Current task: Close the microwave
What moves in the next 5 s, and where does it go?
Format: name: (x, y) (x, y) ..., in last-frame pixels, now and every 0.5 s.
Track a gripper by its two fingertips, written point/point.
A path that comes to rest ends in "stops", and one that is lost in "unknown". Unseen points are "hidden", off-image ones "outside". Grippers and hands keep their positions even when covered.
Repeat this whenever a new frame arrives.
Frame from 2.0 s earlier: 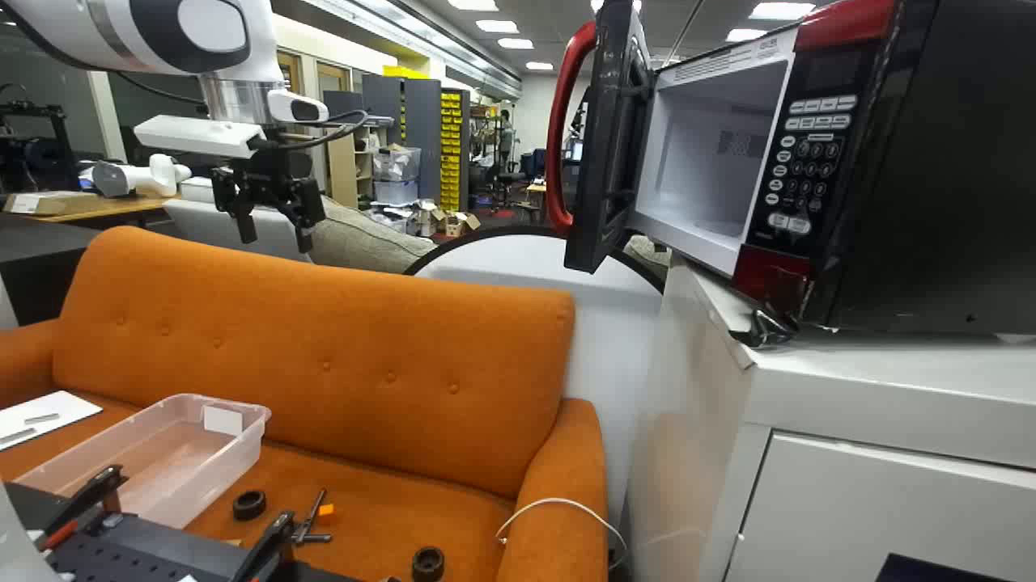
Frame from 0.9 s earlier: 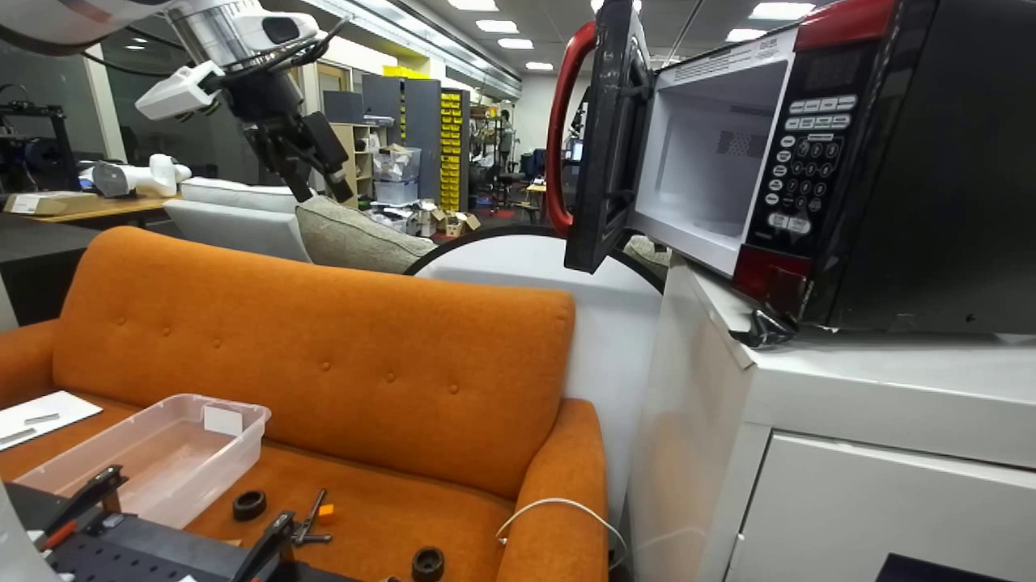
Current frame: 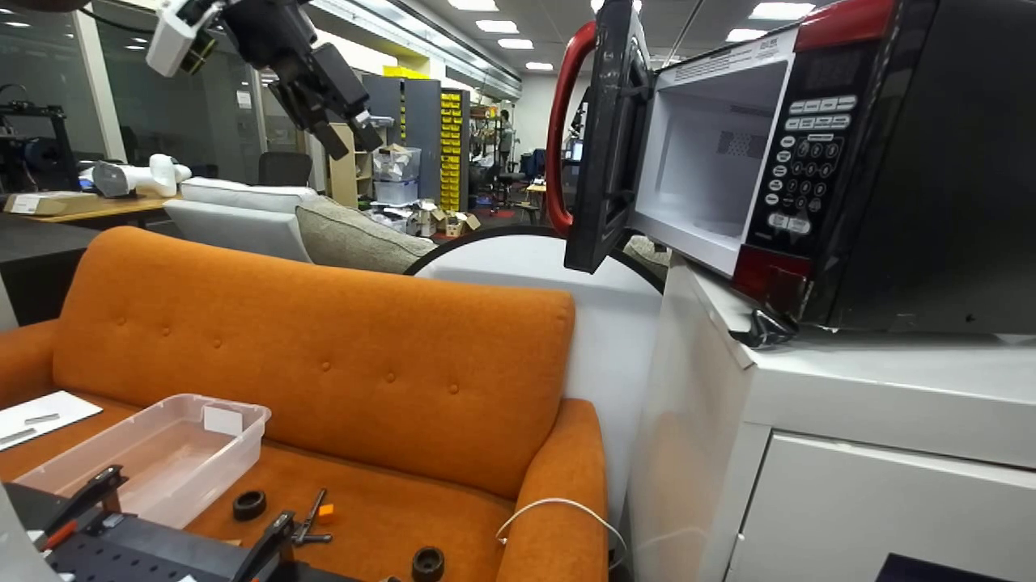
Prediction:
black robot gripper: (340, 157)/(372, 147) (338, 139)/(370, 121) (353, 134)/(382, 120) (429, 128)/(452, 109) (439, 129)/(460, 107) (444, 122)/(465, 101) (465, 113)/(487, 90) (498, 128)/(517, 95) (527, 138)/(518, 93) (553, 139)/(541, 118) (567, 152)/(556, 139)

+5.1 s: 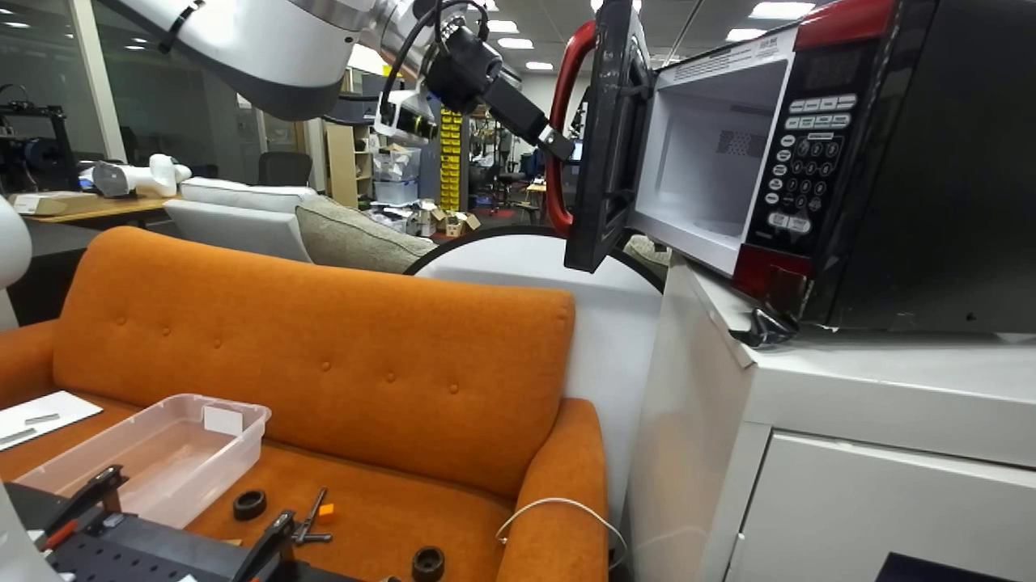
red microwave door: (607, 136) (618, 137) (629, 138) (641, 139) (664, 143) (687, 147) (694, 149) stops
black robot gripper: (570, 157)/(559, 144) (586, 163)/(576, 150) (603, 169)/(593, 156) (620, 174)/(611, 161) (649, 164)/(645, 144) (677, 154)/(678, 128) (688, 150)/(694, 123) (697, 153)/(707, 124) (702, 152)/(714, 123) (661, 143)/(669, 118) (604, 130)/(605, 112)

